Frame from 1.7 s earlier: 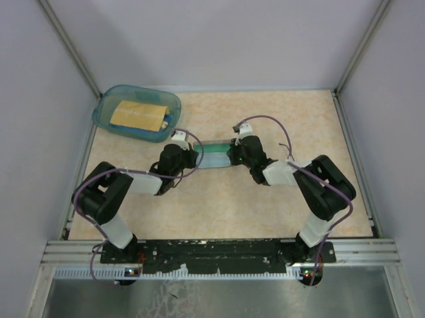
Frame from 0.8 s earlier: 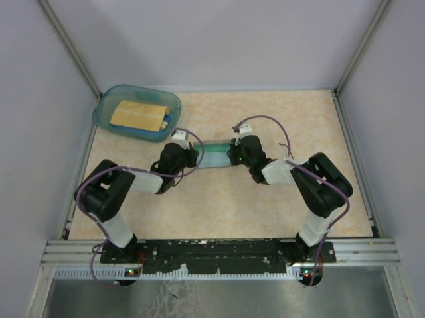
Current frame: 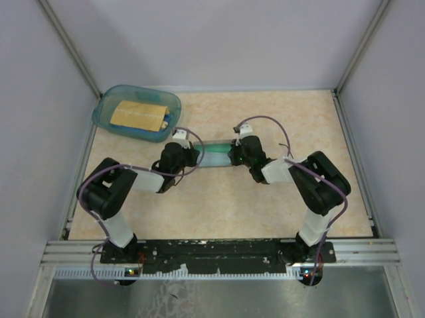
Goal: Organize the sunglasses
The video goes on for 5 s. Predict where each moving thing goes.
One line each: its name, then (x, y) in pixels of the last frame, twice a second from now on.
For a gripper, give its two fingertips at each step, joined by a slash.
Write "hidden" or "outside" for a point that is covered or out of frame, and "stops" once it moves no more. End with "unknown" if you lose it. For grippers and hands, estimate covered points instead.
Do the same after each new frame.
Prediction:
robot's left gripper: (198, 151)/(198, 151) (198, 152)/(198, 152) (198, 152)/(198, 152) (198, 151)/(198, 151) (198, 150)/(198, 150) (197, 150)/(199, 150) (194, 149)/(200, 150) (188, 147)/(198, 148) (184, 152)/(194, 152) (173, 159)/(192, 159) (173, 166)/(190, 167)
robot's right gripper: (229, 153)/(229, 153) (228, 151)/(228, 151) (228, 151)/(228, 151) (228, 151)/(228, 151) (227, 150)/(228, 150) (227, 150)/(228, 150) (226, 150)/(229, 150) (226, 148)/(231, 147) (228, 150)/(234, 149) (241, 153)/(257, 152) (251, 165)/(269, 164)

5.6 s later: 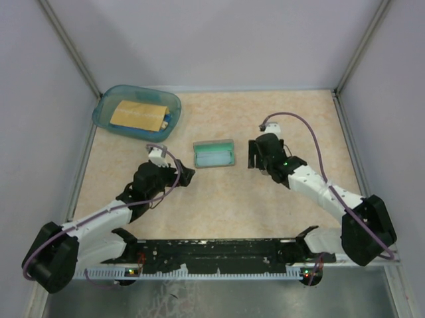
metal-framed sunglasses: (276, 164) (276, 164) (275, 164) (274, 164) (270, 165) (267, 165) (265, 167) (264, 171) (263, 174) (260, 178) (259, 184)
robot's left gripper: (177, 169)/(194, 171) (180, 171)/(197, 173) (180, 171)/(197, 173) (180, 171)/(197, 173) (180, 170)/(197, 173) (180, 170)/(197, 172) (181, 171)/(199, 174) (184, 172)/(201, 175) stops
robot's right gripper: (252, 158)/(269, 158) (249, 152)/(265, 151) (246, 153)/(260, 151) (245, 162)/(257, 160) (240, 168)/(253, 165) (241, 175)/(254, 172) (244, 181)/(257, 178) (248, 189)/(262, 186) (245, 189)/(259, 186) (236, 193)/(249, 188) (239, 204)/(252, 199)

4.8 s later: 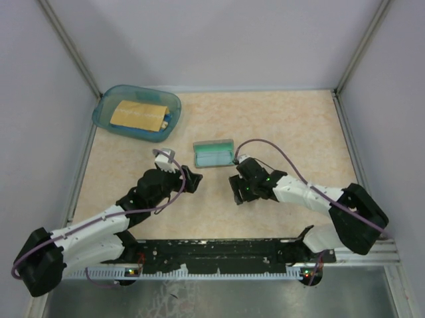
metal-framed sunglasses: (259, 182) (258, 188) (259, 189) (259, 189) (259, 190) (258, 192) (259, 194) stops
robot's left gripper: (184, 172)/(201, 175) (186, 172)/(204, 176) (187, 173)/(205, 177) (189, 172)/(207, 177) (189, 173)/(207, 177) (189, 173)/(207, 177) (189, 172)/(207, 177) (197, 173)/(215, 179) (209, 173)/(226, 181) (214, 172)/(230, 180) (215, 168)/(232, 177)
robot's right gripper: (236, 200)/(249, 195) (241, 207)/(255, 201) (237, 171)/(254, 168) (239, 166)/(256, 163) (235, 167)/(252, 164) (231, 174)/(247, 170) (228, 181)/(244, 175) (245, 168)/(261, 167) (264, 187)/(276, 188) (269, 189)/(277, 190) (272, 193)/(279, 194)

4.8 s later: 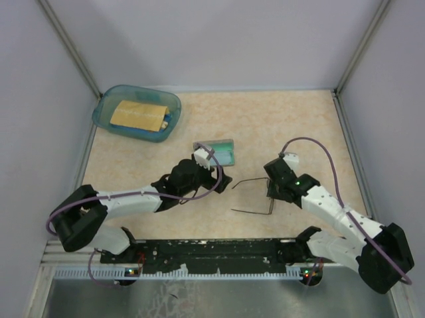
metal-framed sunglasses: (259, 196) (259, 196) (260, 196) (258, 194) (256, 192) (253, 190) (253, 189) (253, 189) stops
robot's left gripper: (215, 170)/(231, 178) (216, 168)/(232, 177) (216, 168)/(232, 177) (216, 168)/(232, 177) (217, 168)/(233, 177) (221, 173)/(237, 182) (230, 174)/(245, 182) (237, 182)/(249, 192) (245, 191)/(255, 202) (252, 192)/(262, 204) (248, 191)/(259, 203)
robot's right gripper: (272, 191)/(279, 193) (272, 192)/(278, 194) (274, 192)/(276, 193) (274, 192)/(275, 192) (271, 189)/(271, 189) (266, 187)/(266, 187) stops

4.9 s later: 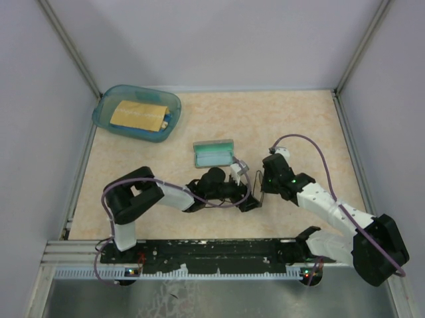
metal-framed sunglasses: (256, 190) (256, 190) (255, 190) (255, 190) (256, 189) (257, 189) (258, 189) (259, 189) (261, 187) (263, 184) (263, 184)
robot's left gripper: (252, 193)/(261, 205) (228, 184)/(243, 195) (214, 195)/(229, 207) (215, 187)/(232, 198) (225, 180)/(242, 191) (230, 180)/(247, 191) (234, 181)/(250, 192) (236, 180)/(253, 191) (216, 177)/(235, 186) (207, 178)/(227, 187) (199, 176)/(220, 184)

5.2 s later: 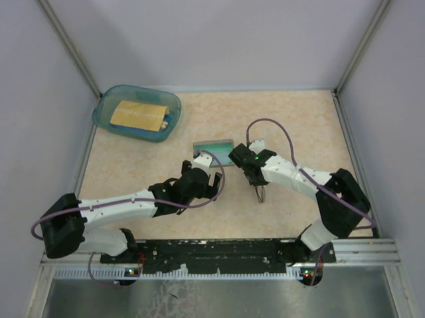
metal-framed sunglasses: (260, 185) (260, 188) (261, 188) (262, 188) (260, 189) (252, 191) (243, 192) stops
robot's left gripper: (198, 177)/(218, 185) (197, 178)/(217, 185) (196, 176)/(217, 183) (196, 177)/(217, 184) (196, 176)/(217, 184) (194, 176)/(215, 183) (193, 176)/(214, 183) (191, 176)/(212, 182) (187, 174)/(208, 178) (197, 174)/(215, 177) (198, 171)/(216, 173)
robot's right gripper: (263, 181)/(263, 181) (253, 183)/(257, 182) (261, 178)/(271, 178) (267, 183)/(288, 186) (268, 190)/(289, 192) (258, 196)/(279, 196) (243, 196)/(263, 194) (236, 193)/(256, 189) (233, 181)/(253, 178) (238, 173)/(258, 171) (236, 169)/(255, 167)

